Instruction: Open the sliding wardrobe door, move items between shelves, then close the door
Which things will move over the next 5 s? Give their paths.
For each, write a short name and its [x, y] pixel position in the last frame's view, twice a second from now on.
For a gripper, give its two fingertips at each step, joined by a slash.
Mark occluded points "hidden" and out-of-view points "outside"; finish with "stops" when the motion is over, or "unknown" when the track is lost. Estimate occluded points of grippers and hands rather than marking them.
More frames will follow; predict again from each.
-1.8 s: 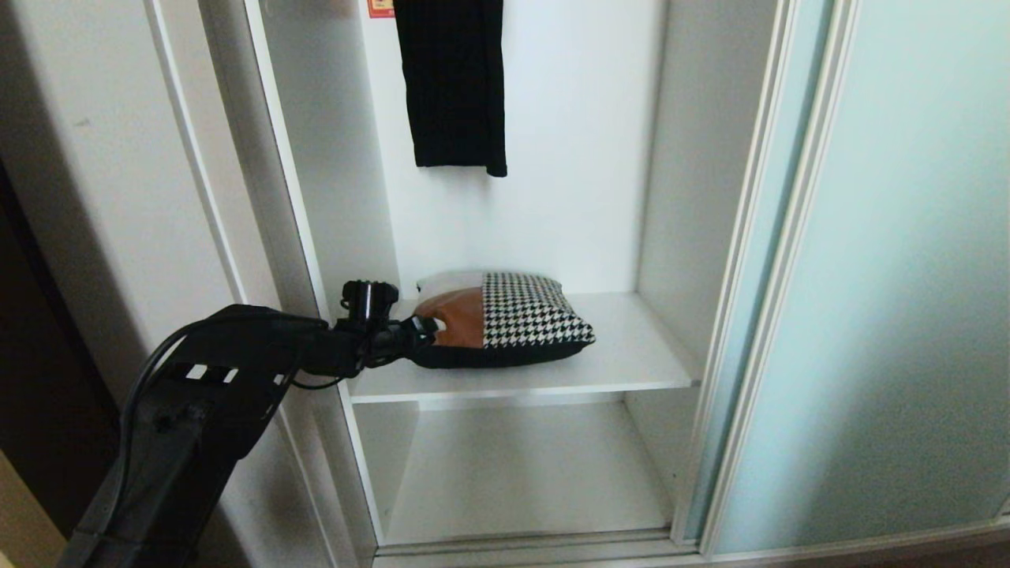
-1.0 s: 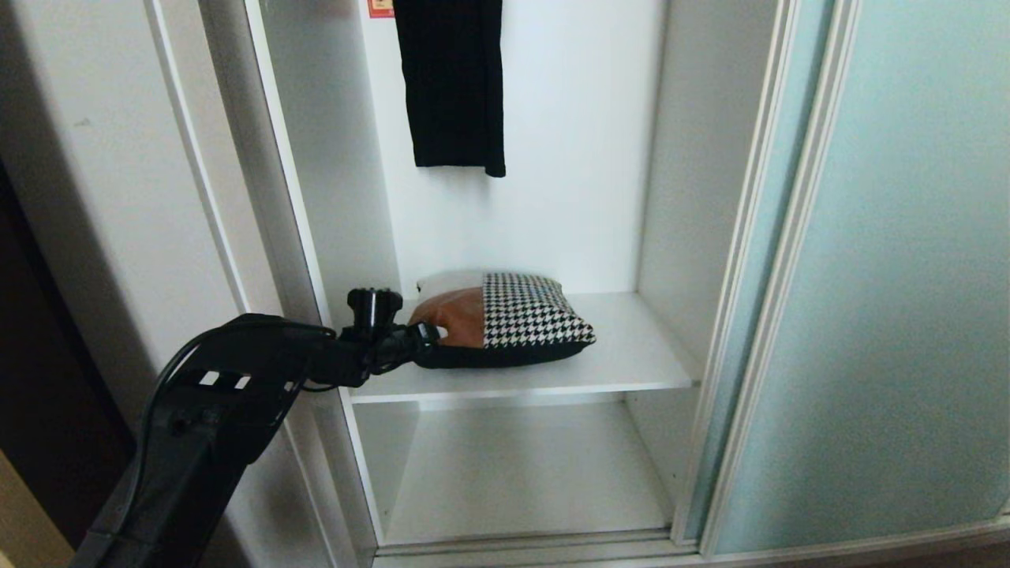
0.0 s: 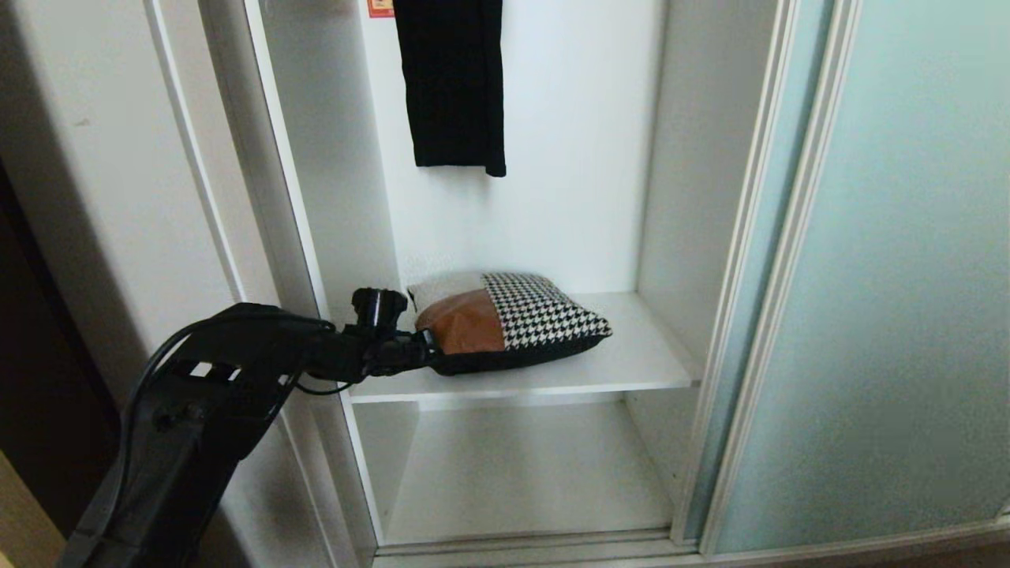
brown and houndstooth cushion: [505, 323] [497, 335] [490, 344] [485, 350] [487, 353] [491, 354] [493, 357] stops
robot's left gripper: [428, 352]/[430, 351] [416, 376]/[418, 375] [392, 388]/[394, 387] [387, 395]/[389, 394] [395, 398]/[397, 397] [400, 401]/[402, 400] [405, 406]/[407, 405] stops
robot's right gripper: outside outside outside outside outside outside outside [888, 409]/[889, 410] [743, 353]/[744, 354] [656, 362]/[670, 370] [612, 365]/[646, 382]

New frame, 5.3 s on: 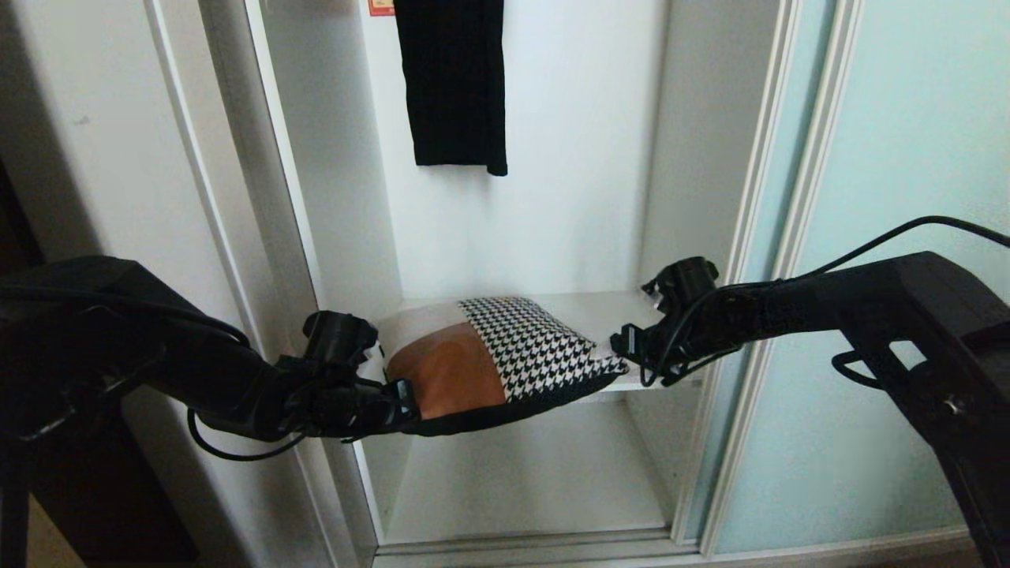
brown and houndstooth cushion: [497, 366] [498, 367] [499, 367] [500, 368] [500, 369] [501, 370] [505, 371] [514, 374] [531, 384] [532, 414] [521, 463]
robot's left gripper: [407, 416]/[409, 415] [407, 416]/[409, 415] [405, 405]/[407, 404] [401, 414]/[403, 413] [402, 410]/[405, 409] [403, 412]/[405, 411] [405, 408]/[407, 407] [409, 394]/[411, 393] [415, 388]/[418, 387] [409, 374]/[411, 373] [398, 364]/[401, 364]
robot's right gripper: [599, 356]/[637, 375] [582, 357]/[620, 376] [596, 362]/[636, 384] [595, 348]/[633, 369] [596, 355]/[633, 375] [607, 363]/[616, 368] [613, 373]/[614, 374] [625, 375]/[627, 376] [639, 385]/[641, 386] [649, 389]/[650, 390] [663, 391]/[665, 392]

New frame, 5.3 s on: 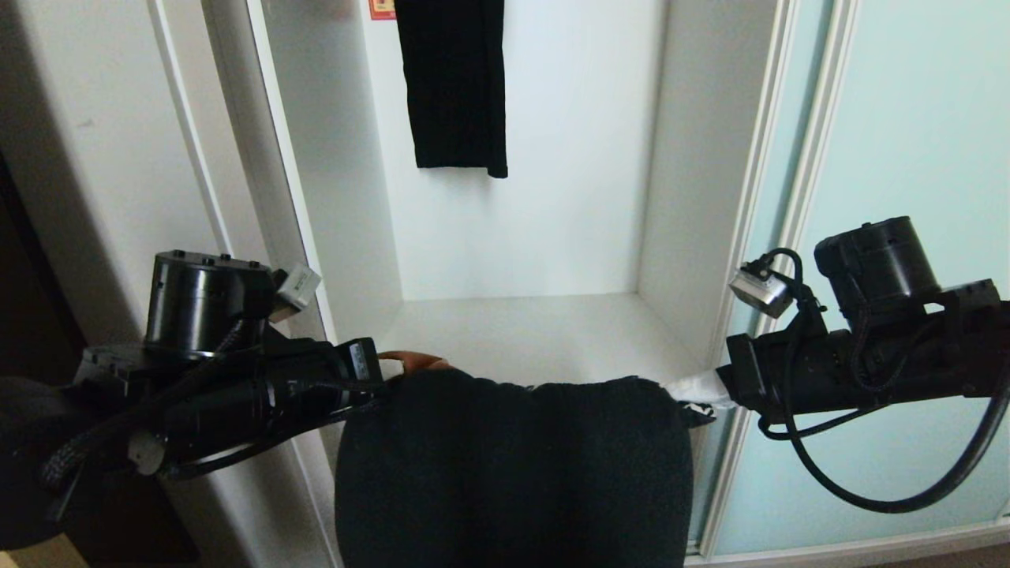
brown and houndstooth cushion: [516, 489] [523, 490] [532, 498] [533, 477] [533, 482] [534, 476] [533, 483] [532, 473] [531, 456] [531, 451] [533, 442]
robot's left gripper: [391, 367]/[394, 366] [386, 390]/[389, 389] [395, 407]/[398, 406] [394, 401]/[397, 400] [395, 397]/[398, 397] [396, 386]/[399, 386] [396, 397]/[399, 396] [400, 400]/[403, 399] [403, 408]/[405, 407] stops

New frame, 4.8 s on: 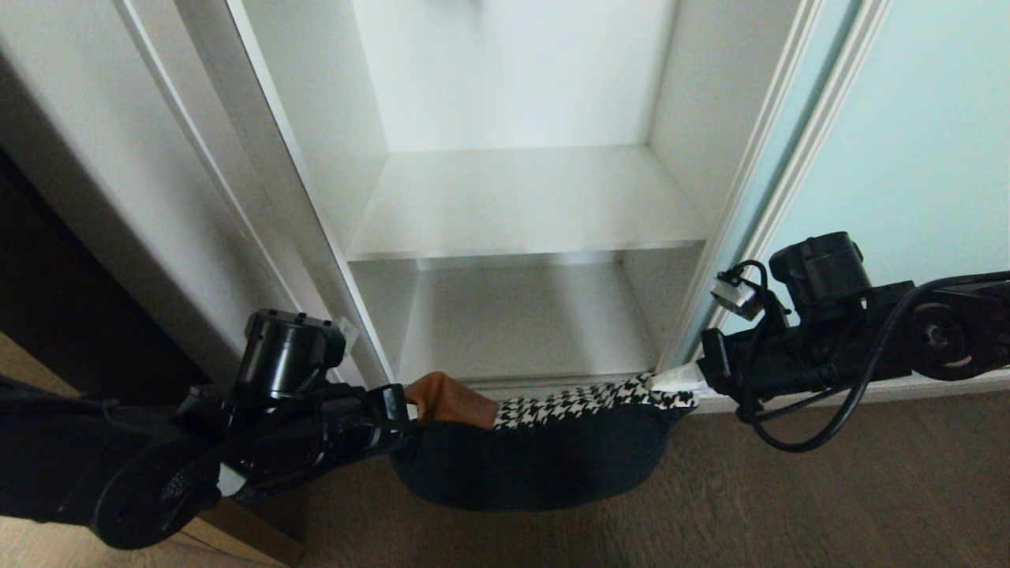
brown and houndstooth cushion: [533, 443] [533, 439] [535, 432] [536, 422] [536, 409] [537, 387] [537, 372] [535, 368] [533, 340] [540, 323] [541, 361]
robot's left gripper: [405, 412]/[408, 411] [406, 411]/[409, 410] [406, 411]/[409, 410] [406, 409]/[408, 409] [404, 391]/[407, 391] [405, 367]/[408, 366] [408, 353]/[410, 352] [410, 352]/[412, 351] [426, 309]/[429, 308] [431, 298]/[434, 297] [438, 352]/[440, 351]
robot's right gripper: [661, 387]/[662, 388] [661, 385]/[662, 386] [660, 385]/[662, 386] [660, 384]/[662, 385] [664, 366]/[665, 367] [664, 332]/[665, 333] [663, 314]/[664, 315] [657, 317]/[658, 318] [644, 295]/[645, 296] [646, 274]/[647, 276] [638, 321]/[639, 322]

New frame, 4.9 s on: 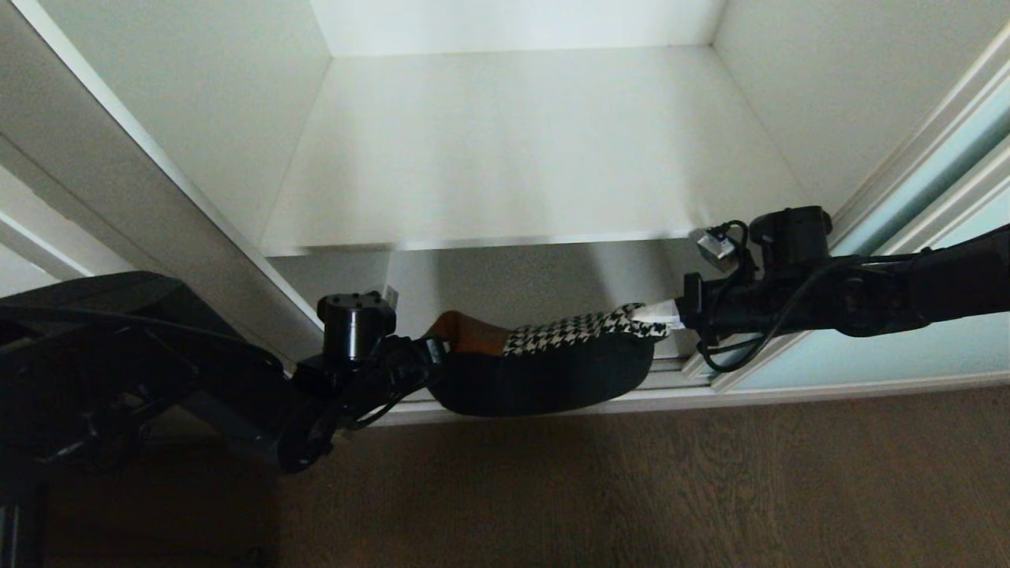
brown and houndstooth cushion: [541, 361] [540, 355] [541, 289] [537, 351] [538, 391] [543, 408] [548, 413] stops
robot's left gripper: [438, 349]/[440, 348] [438, 342]/[440, 341] [426, 255]/[428, 254] [429, 328]/[431, 327] [422, 393]/[424, 393] [421, 435]/[423, 434] [431, 430]/[434, 429] [429, 427]/[432, 426] [427, 434]/[430, 433] [411, 450]/[445, 441] [395, 431]/[443, 411]
robot's right gripper: [639, 318]/[639, 319] [638, 308]/[639, 309] [653, 249]/[654, 250] [641, 316]/[642, 317] [641, 360]/[641, 361] [653, 384]/[654, 385] [663, 400]/[664, 401] stops

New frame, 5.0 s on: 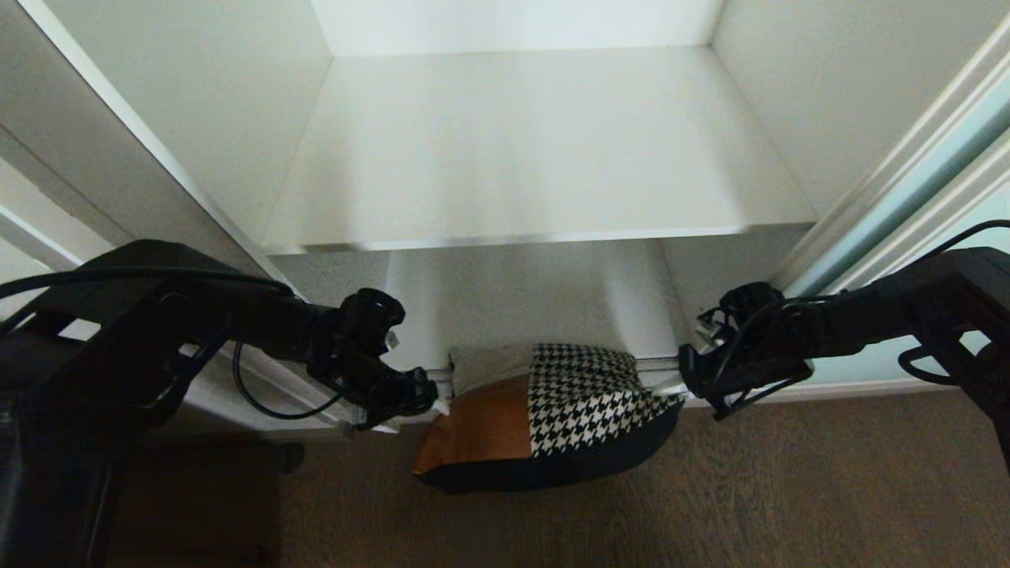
brown and houndstooth cushion: [548, 418] [548, 420] [548, 421] [551, 428] [553, 432] stops
robot's left gripper: [395, 431]/[443, 411] [397, 427]/[449, 404] [406, 429]/[459, 415] [414, 438]/[470, 428] [410, 451]/[469, 438] [422, 447]/[480, 438] [430, 432]/[486, 416] [437, 417]/[491, 392] [418, 450]/[481, 424] [421, 466]/[486, 448] [450, 424]/[506, 414]

